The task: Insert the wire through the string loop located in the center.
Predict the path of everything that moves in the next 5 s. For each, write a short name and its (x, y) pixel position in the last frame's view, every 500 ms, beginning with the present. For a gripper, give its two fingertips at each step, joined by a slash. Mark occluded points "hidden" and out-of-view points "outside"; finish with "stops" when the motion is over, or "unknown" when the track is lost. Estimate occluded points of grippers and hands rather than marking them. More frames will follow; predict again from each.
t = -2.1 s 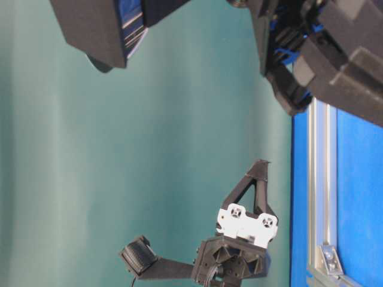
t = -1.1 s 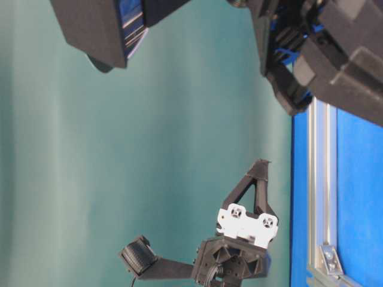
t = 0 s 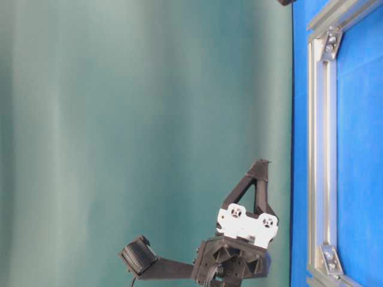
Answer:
left gripper: (267, 161)/(263, 160) (268, 160)/(263, 159) (268, 160)/(263, 159) (268, 160)/(263, 159) (268, 160)/(264, 159) (269, 160)/(264, 159) (269, 160)/(264, 158) (269, 160)/(264, 158) (269, 160)/(264, 158) (270, 160)/(265, 159) (280, 166)/(274, 164)

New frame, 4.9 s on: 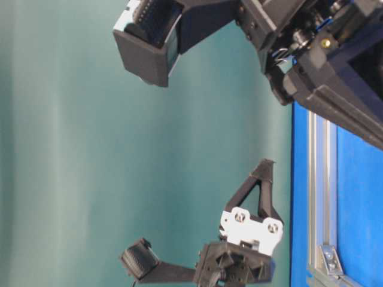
left gripper: (273, 161)/(267, 160) (304, 183)/(297, 180) (336, 205)/(326, 200) (367, 227)/(355, 220) (372, 216)/(371, 228) (376, 206)/(382, 233) outside outside outside outside outside

